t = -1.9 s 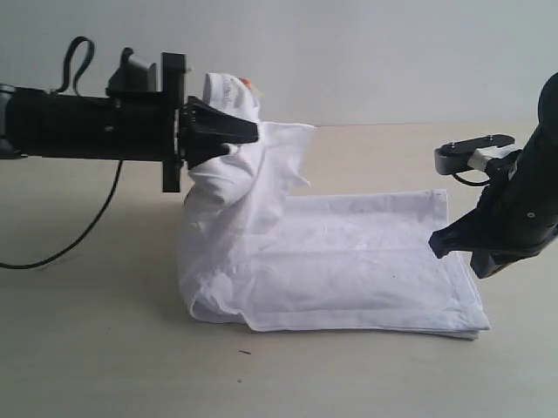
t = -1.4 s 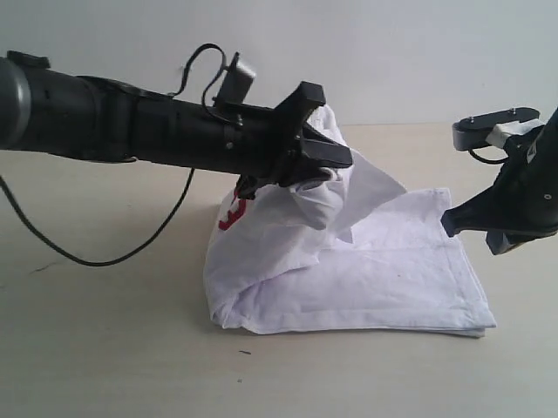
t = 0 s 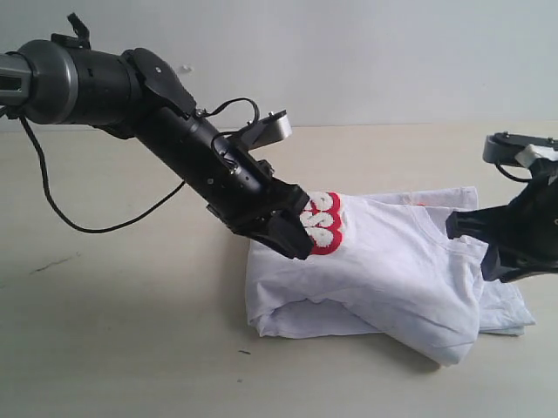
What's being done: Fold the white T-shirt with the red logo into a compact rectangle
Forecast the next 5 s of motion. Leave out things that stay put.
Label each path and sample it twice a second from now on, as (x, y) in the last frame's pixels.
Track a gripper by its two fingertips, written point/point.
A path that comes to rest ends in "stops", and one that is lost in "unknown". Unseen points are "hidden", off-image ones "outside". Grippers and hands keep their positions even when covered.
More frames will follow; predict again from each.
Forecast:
white T-shirt with red logo: (380, 270) (380, 270) (381, 267) (383, 264) (384, 262) (399, 260) stops
robot's left gripper: (298, 254)/(312, 256) (295, 252)/(323, 256) (300, 248)/(329, 250) (299, 256)/(327, 259) (294, 309)/(321, 315) (283, 318)/(309, 326) (316, 259)/(345, 263) (310, 284)/(338, 290) stops
robot's right gripper: (481, 271)/(494, 273) (438, 325)/(484, 341) (429, 315)/(446, 323) (437, 275)/(440, 276) (438, 181)/(440, 181) (469, 249)/(471, 249) (472, 216)/(480, 216) (500, 256)/(520, 259) (478, 245)/(517, 271) (477, 245)/(507, 279) (484, 223)/(512, 258)

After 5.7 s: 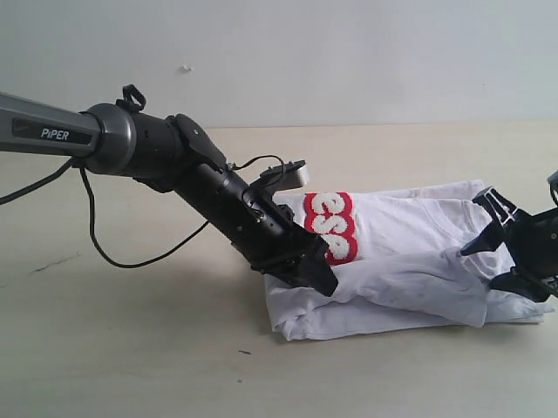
white T-shirt with red logo: (399, 260) (399, 249) (399, 237) (399, 228) (396, 234) (395, 236) (395, 237) (381, 239) (357, 244) (336, 249) (324, 258)
robot's left gripper: (311, 288)/(339, 294) (311, 290)/(339, 297) (311, 295)/(338, 301) (306, 307)/(332, 316) (306, 315)/(331, 323) (307, 315)/(331, 324) (307, 314)/(331, 323) (283, 268)/(307, 273) (272, 247)/(296, 251) (271, 279)/(289, 282) (245, 291)/(262, 295)
robot's right gripper: (462, 251)/(490, 285) (456, 265)/(458, 268) (433, 203)/(435, 206) (417, 98)/(419, 100) (477, 181)/(502, 188) (455, 207)/(456, 208) (476, 240)/(476, 240) (442, 276)/(442, 276) (399, 278)/(400, 278) (398, 221)/(399, 221) (431, 227)/(431, 227)

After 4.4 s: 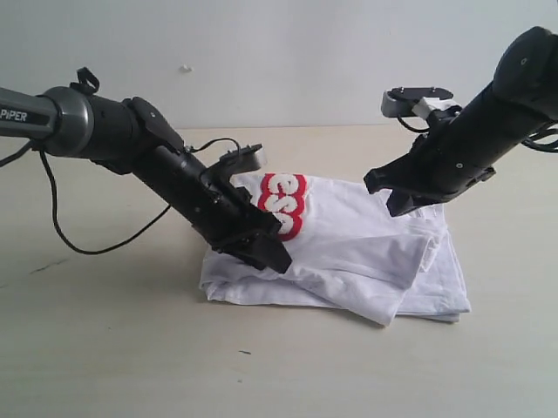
white T-shirt with red logo: (338, 247) (327, 256) (321, 258) (317, 258) (320, 249) (321, 246) (321, 246) (327, 263) (335, 284) (337, 290) (337, 290)
robot's left gripper: (269, 267)/(292, 271) (251, 296)/(269, 300) (236, 238)/(253, 240) (239, 248)/(255, 247) (246, 247)/(262, 244) (275, 248)/(294, 248) (325, 210)/(348, 210) (359, 269)/(383, 273) (347, 315)/(370, 326) (339, 276)/(361, 288) (353, 264)/(382, 278)
robot's right gripper: (392, 210)/(392, 210) (428, 232)/(429, 232) (409, 215)/(409, 215) (372, 297)/(372, 296) (385, 241)/(386, 241) (410, 204)/(410, 204) (388, 179)/(389, 178) (391, 197)/(391, 197) (401, 218)/(402, 218) (422, 199)/(422, 199) (412, 240)/(418, 238)

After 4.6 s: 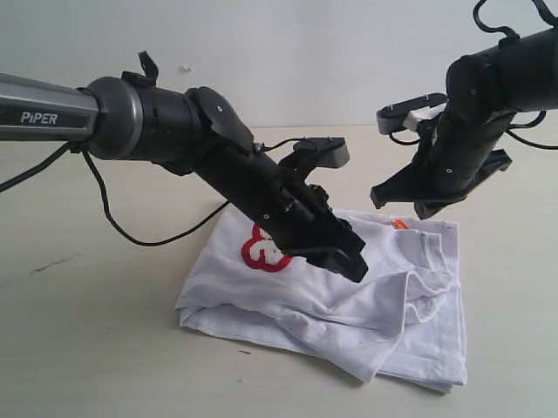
white T-shirt with red logo: (337, 290) (337, 290) (337, 290) (337, 290) (346, 280) (356, 271) (349, 269) (338, 264) (338, 264) (338, 264) (332, 265)
robot's left gripper: (346, 268)/(368, 279) (348, 267)/(378, 283) (375, 269)/(415, 296) (366, 288)/(398, 321) (388, 283)/(390, 286) (368, 291)/(412, 339) (296, 266)/(306, 276) (266, 261)/(267, 261) (248, 222)/(271, 240) (244, 227)/(270, 246) (221, 250)/(247, 261)
robot's right gripper: (420, 214)/(421, 214) (411, 240)/(430, 234) (407, 256)/(445, 242) (420, 246)/(421, 245) (416, 183)/(417, 183) (420, 167)/(445, 163) (417, 192)/(429, 189) (389, 256)/(390, 256) (417, 285)/(418, 285) (420, 247)/(421, 247) (422, 231)/(422, 231)

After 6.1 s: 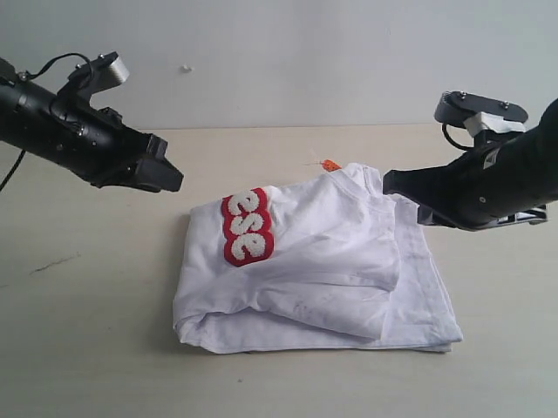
white T-shirt with red logo: (314, 268) (314, 268) (314, 268) (314, 268) (314, 268) (311, 267) (307, 266) (301, 268) (294, 268) (297, 259) (300, 266)
robot's left gripper: (162, 186)/(182, 186) (155, 215)/(176, 215) (156, 215)/(176, 215) (157, 214)/(178, 214) (157, 215)/(178, 215) (158, 215)/(178, 215) (158, 215)/(178, 215) (158, 216)/(179, 215) (159, 217)/(180, 216) (162, 222)/(182, 221) (163, 222)/(183, 220)
robot's right gripper: (421, 219)/(421, 219) (396, 249)/(425, 258) (368, 260)/(403, 274) (356, 256)/(360, 258) (357, 260)/(390, 270) (359, 272)/(392, 281) (339, 264)/(368, 275) (336, 265)/(342, 267) (310, 208)/(315, 209) (314, 151)/(319, 152) (357, 210)/(363, 211)

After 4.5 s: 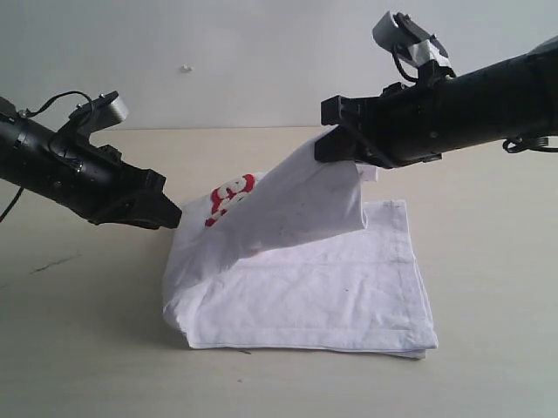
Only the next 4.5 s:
white T-shirt with red logo: (297, 259) (300, 266) (299, 273) (301, 274) (306, 274) stops
robot's left gripper: (162, 222)/(182, 221) (163, 222)/(183, 220) (164, 222)/(184, 221) (165, 222)/(185, 220) (165, 224)/(185, 222) (166, 197)/(166, 197) (120, 188)/(121, 188) (75, 193)/(75, 193) (30, 221)/(31, 221) (15, 228)/(15, 228)
robot's right gripper: (314, 151)/(319, 152) (357, 210)/(363, 211) (373, 275)/(409, 275) (371, 191)/(372, 192) (392, 272)/(392, 272) (411, 199)/(411, 199) (453, 200)/(454, 200) (496, 199)/(497, 199) (539, 201)/(540, 201) (551, 212)/(552, 212)

